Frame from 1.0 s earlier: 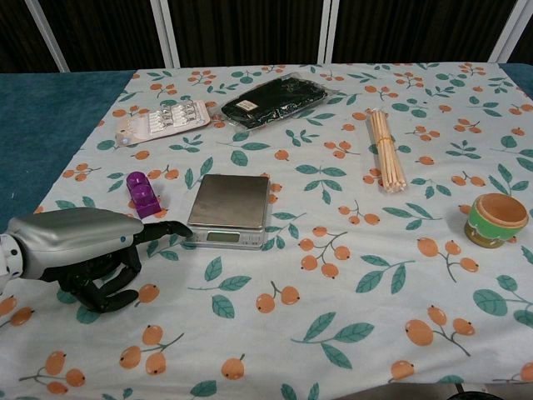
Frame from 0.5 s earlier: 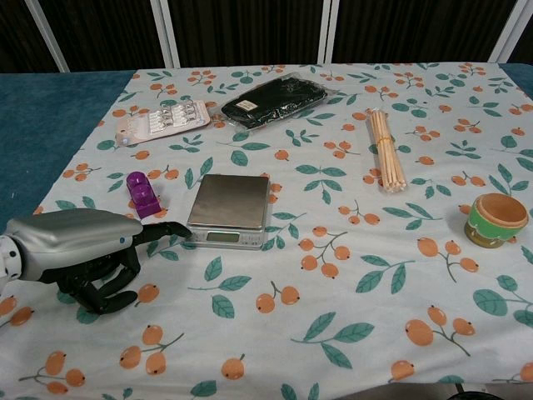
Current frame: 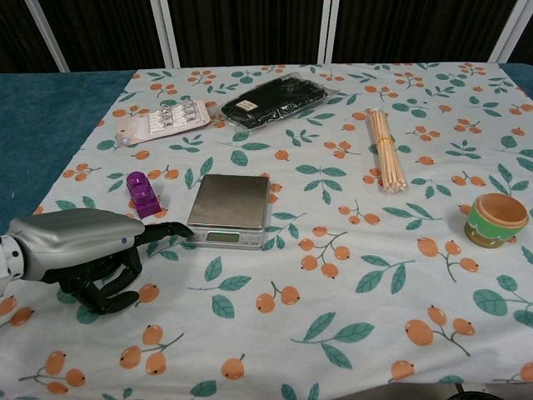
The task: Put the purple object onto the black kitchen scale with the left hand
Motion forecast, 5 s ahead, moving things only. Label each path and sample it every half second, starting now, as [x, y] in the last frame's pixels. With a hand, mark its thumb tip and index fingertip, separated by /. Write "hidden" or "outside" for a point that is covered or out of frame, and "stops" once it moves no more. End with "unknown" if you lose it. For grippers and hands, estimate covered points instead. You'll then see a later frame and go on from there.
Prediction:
left robot hand: [137, 296]/[192, 235] [133, 294]/[188, 233] [135, 292]/[188, 234] [134, 292]/[188, 234] [136, 292]/[190, 232] [134, 294]/[188, 228] [144, 239]/[200, 155] [118, 199]/[175, 135] [112, 202]/[167, 150] [128, 206]/[172, 167] [127, 215]/[167, 182]

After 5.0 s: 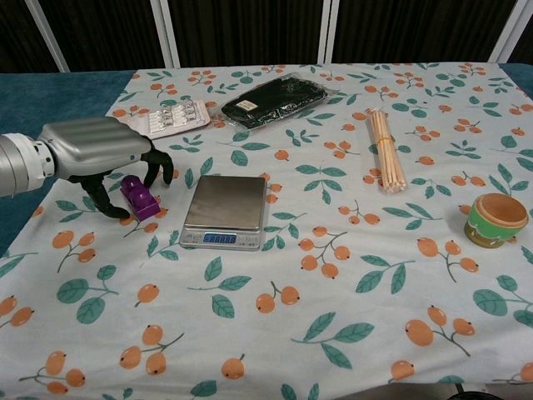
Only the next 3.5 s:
purple toy block: [140, 198] [135, 193] [168, 162] [205, 180] [214, 198] stops
left robot hand: [127, 215]/[167, 182] [129, 208]/[155, 185] [164, 179]/[186, 151] [202, 197]/[222, 168] [213, 218]/[252, 166] [205, 178]/[247, 112] outside outside

